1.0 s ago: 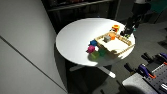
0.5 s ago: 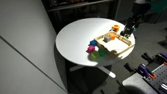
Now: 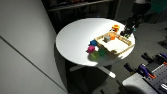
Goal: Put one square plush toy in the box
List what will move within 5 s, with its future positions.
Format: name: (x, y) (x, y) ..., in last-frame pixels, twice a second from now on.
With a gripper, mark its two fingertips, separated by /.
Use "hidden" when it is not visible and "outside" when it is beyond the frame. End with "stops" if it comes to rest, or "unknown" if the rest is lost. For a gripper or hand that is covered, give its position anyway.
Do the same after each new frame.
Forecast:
black two-finger gripper: (125, 30)/(130, 32) (125, 29)/(132, 31) (125, 25)/(134, 26) (127, 22)/(138, 23) (133, 21)/(145, 22) (135, 20)/(148, 21) (134, 21)/(147, 21) (132, 21)/(145, 22) (128, 23)/(141, 24) (125, 25)/(139, 26) (125, 26)/(138, 27)

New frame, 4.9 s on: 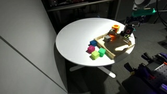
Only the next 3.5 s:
black plush cube with red letter D: (129, 30) (129, 29) (127, 29) (126, 30) (124, 31) (119, 34) (118, 41) (118, 41)
black two-finger gripper: (125, 26)/(139, 26) (124, 27)/(136, 28) (124, 27)/(134, 28) (124, 27)/(132, 29) (125, 27)/(130, 29) (121, 27)/(126, 30) (119, 27)/(127, 28) (121, 25)/(127, 25)

